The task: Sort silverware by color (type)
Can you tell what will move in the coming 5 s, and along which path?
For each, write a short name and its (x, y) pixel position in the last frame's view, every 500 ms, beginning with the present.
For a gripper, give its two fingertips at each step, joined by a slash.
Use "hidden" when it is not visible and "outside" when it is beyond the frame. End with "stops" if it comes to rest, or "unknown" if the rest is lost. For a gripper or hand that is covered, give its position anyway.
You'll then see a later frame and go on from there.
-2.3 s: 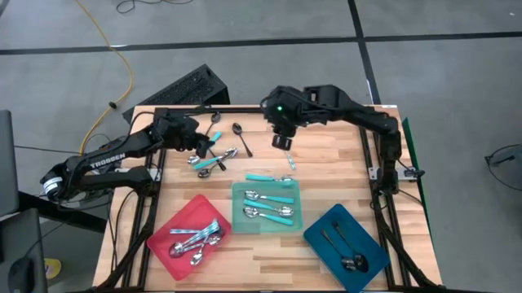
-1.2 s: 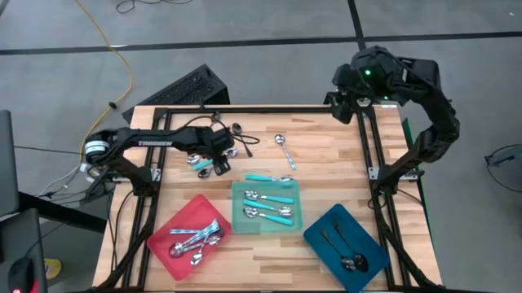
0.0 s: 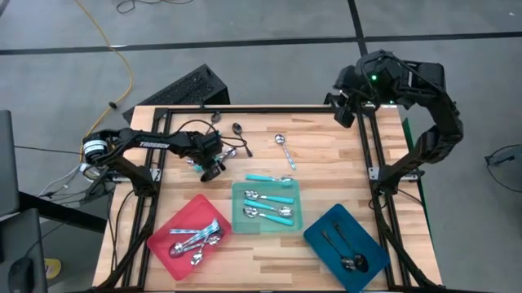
teal-handled spoon: (215, 160) (221, 154) (231, 140) (242, 126) (255, 123) (270, 128) (274, 129) (274, 128) (274, 127) (274, 127) (275, 133)
robot's left gripper: (209, 163)/(211, 166) (220, 155)/(221, 156) (235, 127)/(236, 127) (241, 121)/(241, 122) (264, 131)/(264, 133) (273, 134)/(273, 135) (273, 134)/(273, 136) (273, 132)/(273, 134) (273, 132)/(273, 134) (270, 133)/(270, 141) (254, 134)/(256, 143)
robot's right gripper: (329, 99)/(333, 90) (328, 103)/(332, 93) (328, 98)/(330, 88) (308, 130)/(309, 123) (291, 136)/(293, 129) (273, 135)/(276, 123) (263, 134)/(265, 122) (268, 129)/(269, 123) (268, 128)/(269, 126) (269, 126)/(269, 124) (269, 131)/(270, 129)

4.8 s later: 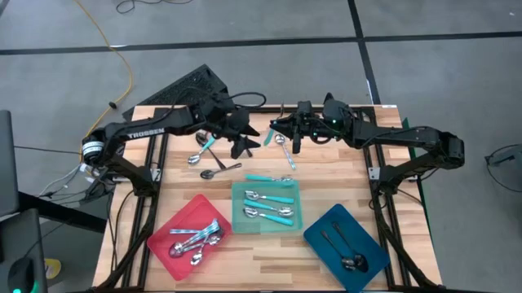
teal-handled spoon: (275, 126) (275, 147) (270, 157) (263, 181) (263, 194) (265, 205) (264, 209) stops
robot's left gripper: (260, 136)/(261, 144) (243, 123)/(245, 132) (218, 103)/(223, 113) (204, 105)/(209, 115) (206, 104)/(211, 114) (211, 106)/(217, 115) (208, 103)/(215, 111) (208, 103)/(214, 111) (206, 100)/(213, 108) (209, 104)/(215, 111) (231, 98)/(236, 104)
robot's right gripper: (269, 126)/(270, 124) (270, 148)/(270, 146) (269, 161)/(270, 159) (255, 188)/(256, 185) (266, 204)/(266, 201) (270, 212)/(270, 209) (268, 214)/(268, 211) (264, 212)/(264, 208) (265, 206)/(264, 197) (268, 141)/(267, 130) (313, 148)/(308, 132)

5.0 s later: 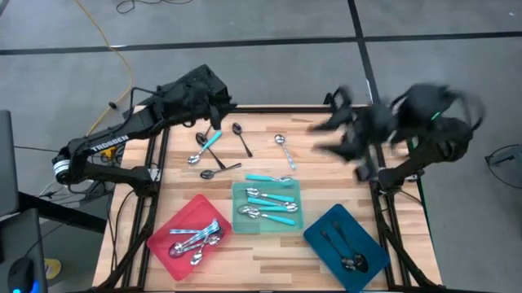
robot's left gripper: (231, 98)/(236, 104) (226, 89)/(233, 99) (239, 93)/(244, 103) (231, 66)/(234, 78) (211, 67)/(220, 72) (211, 79)/(219, 86) (221, 99)/(226, 106) (218, 113)/(223, 119) (212, 126)/(217, 132) (210, 133)/(216, 140) (213, 139)/(216, 143)
robot's right gripper: (313, 148)/(308, 132) (274, 118)/(278, 105) (245, 124)/(247, 112) (249, 93)/(252, 82) (250, 106)/(250, 94) (258, 120)/(261, 110) (272, 150)/(273, 140) (262, 137)/(263, 127) (263, 127)/(264, 118) (264, 125)/(265, 116) (268, 123)/(270, 114)

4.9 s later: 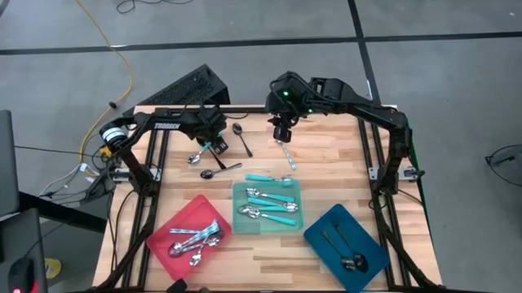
teal-handled spoon: (205, 148) (200, 133) (196, 117) (230, 142) (230, 148) (226, 166) (236, 161) (250, 150) (263, 139) (253, 157) (249, 170)
robot's left gripper: (212, 137)/(217, 143) (230, 131)/(231, 132) (197, 101)/(197, 103) (229, 128)/(229, 131) (231, 142)/(232, 146) (227, 173)/(228, 177) (232, 169)/(231, 174) (242, 164)/(242, 167) (209, 134)/(209, 137) (207, 116)/(207, 116) (227, 130)/(227, 130)
robot's right gripper: (268, 123)/(270, 114) (260, 129)/(260, 119) (256, 153)/(256, 141) (253, 157)/(253, 144) (253, 162)/(253, 148) (243, 173)/(243, 151) (242, 180)/(241, 158) (245, 170)/(245, 164) (261, 149)/(262, 147) (244, 165)/(244, 162) (248, 162)/(248, 160)

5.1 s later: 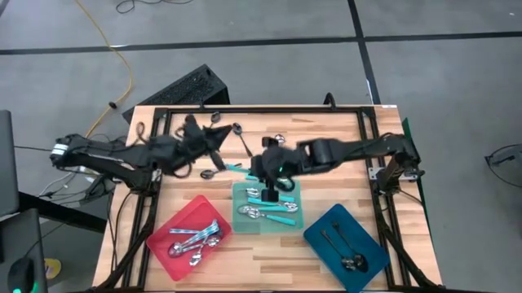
teal-handled spoon: (250, 172) (250, 168) (262, 164) (263, 193) (264, 201) (267, 200) (270, 198) stops
robot's left gripper: (231, 127)/(231, 127) (233, 133)/(233, 133) (233, 128)/(233, 128) (231, 119)/(231, 119) (225, 131)/(225, 131) (231, 146)/(231, 146) (242, 166)/(242, 166) (237, 150)/(237, 150) (230, 143)/(230, 143) (226, 107)/(226, 107) (224, 88)/(224, 88)
robot's right gripper: (249, 172)/(250, 169) (251, 173)/(251, 170) (261, 166)/(261, 164) (258, 193)/(258, 191) (261, 200)/(261, 198) (267, 206)/(267, 201) (259, 208)/(260, 199) (252, 189)/(255, 179) (244, 154)/(245, 144) (248, 130)/(251, 122) (259, 106)/(264, 100)

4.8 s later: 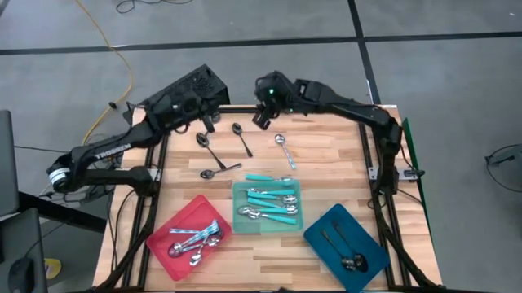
robot's left gripper: (225, 96)/(225, 96) (215, 87)/(216, 88) (209, 104)/(214, 107) (216, 119)/(220, 123) (210, 117)/(214, 122) (211, 126)/(216, 130) (230, 125)/(234, 128) (237, 120)/(242, 123) (234, 127)/(238, 131) (240, 137)/(240, 138) (243, 137)/(243, 137)
robot's right gripper: (257, 107)/(261, 100) (238, 127)/(242, 121) (237, 141)/(246, 134) (235, 138)/(245, 131) (241, 152)/(249, 145) (263, 123)/(272, 115) (281, 116)/(290, 106) (285, 120)/(293, 110) stops

